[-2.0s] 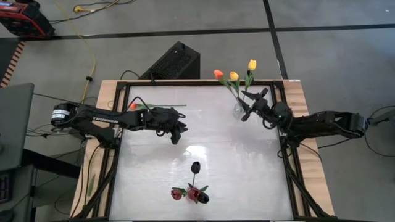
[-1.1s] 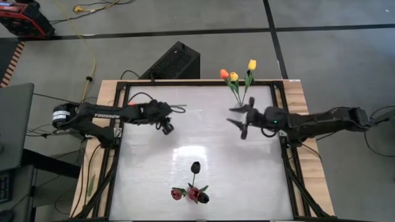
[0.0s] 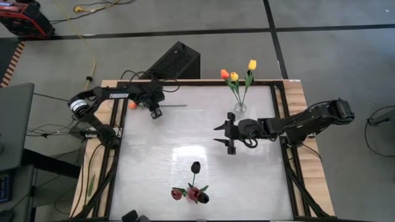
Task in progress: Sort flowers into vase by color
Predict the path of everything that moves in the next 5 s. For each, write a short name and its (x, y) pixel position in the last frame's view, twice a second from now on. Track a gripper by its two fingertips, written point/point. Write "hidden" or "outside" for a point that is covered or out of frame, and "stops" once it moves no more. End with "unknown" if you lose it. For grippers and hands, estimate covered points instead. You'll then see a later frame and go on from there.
orange tulip: (155, 106) (170, 116) (186, 134) (187, 137) (188, 142) (195, 146) (225, 113) (249, 87) (246, 88) (243, 88) (241, 90)
robot's left gripper: (153, 108)/(154, 110) (172, 114)/(172, 114) (188, 132)/(188, 132) (191, 137)/(191, 137) (191, 139)/(191, 139) (192, 132)/(193, 133) (186, 126)/(187, 128) (189, 132)/(189, 134) (189, 134)/(189, 136) (189, 136)/(189, 138) (188, 138)/(189, 141)
robot's right gripper: (214, 139)/(214, 129) (214, 145)/(213, 135) (206, 140)/(205, 132) (199, 136)/(198, 128) (198, 131)/(198, 128) (201, 148)/(201, 148) (228, 122)/(228, 122) (246, 93)/(246, 93) (242, 94)/(242, 94) stops

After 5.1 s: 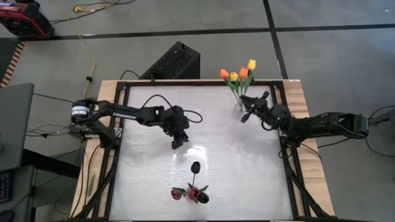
robot's left gripper: (188, 138)/(189, 141) (188, 138)/(189, 141) (189, 135)/(189, 137) (185, 132)/(185, 135) (171, 141)/(171, 144) (159, 133)/(159, 136) (152, 132)/(152, 135) (155, 137)/(154, 140) stops
robot's right gripper: (240, 96)/(241, 95) (240, 100)/(244, 95) (239, 119)/(242, 111) (237, 148)/(237, 140) (225, 151)/(225, 148) (219, 132)/(219, 132) (230, 122)/(230, 122) (233, 125)/(233, 125) (241, 121)/(241, 121) (245, 118)/(245, 118) (244, 119)/(245, 118)

